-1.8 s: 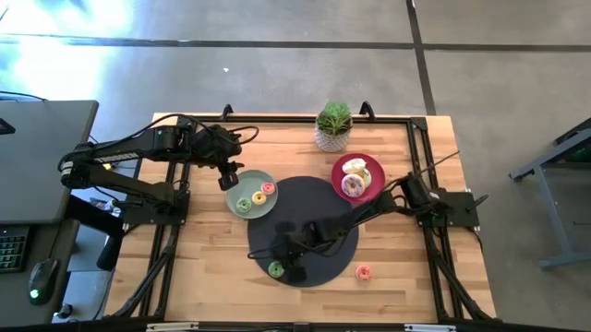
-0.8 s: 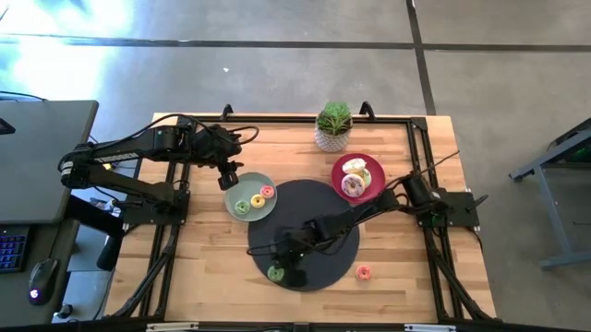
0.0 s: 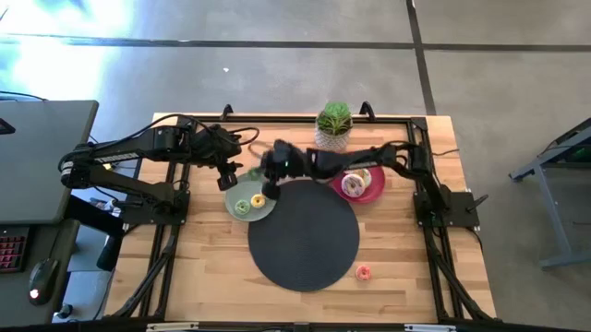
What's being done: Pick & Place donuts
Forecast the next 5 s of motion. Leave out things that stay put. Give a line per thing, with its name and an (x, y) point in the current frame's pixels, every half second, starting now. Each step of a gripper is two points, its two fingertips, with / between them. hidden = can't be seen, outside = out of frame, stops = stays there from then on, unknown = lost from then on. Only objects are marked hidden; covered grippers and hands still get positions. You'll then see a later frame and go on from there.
small pink-iced donut: (364, 273) (364, 273) (364, 273) (364, 273) hidden hidden hidden hidden (277, 186) (254, 186) (250, 189)
robot's left gripper: (238, 153)/(242, 163) (239, 153)/(242, 163) (239, 153)/(242, 163) (241, 152)/(244, 162) (245, 153)/(249, 163) (254, 158)/(258, 167) (254, 157)/(258, 167) (258, 155)/(262, 164) (259, 149)/(262, 159) (241, 140)/(246, 149) (235, 143)/(240, 153)
robot's right gripper: (256, 171)/(256, 171) (257, 174)/(257, 174) (259, 178)/(260, 173) (293, 199)/(292, 192) (351, 249)/(351, 241) (365, 274)/(366, 267) (364, 272)/(365, 265) (343, 268)/(343, 267) (278, 179)/(278, 178) (250, 185)/(250, 184) (251, 189)/(251, 185)

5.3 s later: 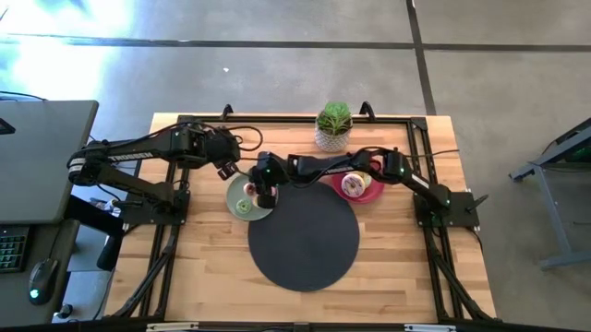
robot's left gripper: (220, 140)/(226, 149) (216, 144)/(223, 152) (220, 179)/(226, 187) (241, 187)/(244, 194) (239, 183)/(244, 190) (239, 183)/(243, 191) (224, 161)/(229, 170) (209, 160)/(211, 169) (220, 162)/(222, 170) (230, 171)/(232, 179) (232, 174)/(234, 183)
robot's right gripper: (249, 189)/(249, 181) (251, 188)/(252, 178) (250, 186)/(251, 176) (246, 186)/(246, 177) (246, 187)/(246, 179) (251, 189)/(251, 181) (294, 163)/(294, 154) (347, 175)/(347, 169) (375, 179)/(375, 172) stops

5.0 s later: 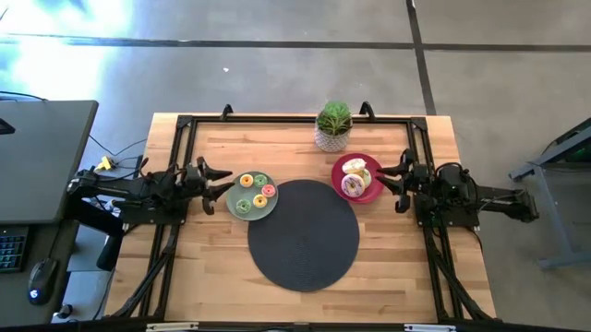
robot's left gripper: (232, 174)/(234, 183) (233, 175)/(235, 184) (228, 164)/(231, 170) stops

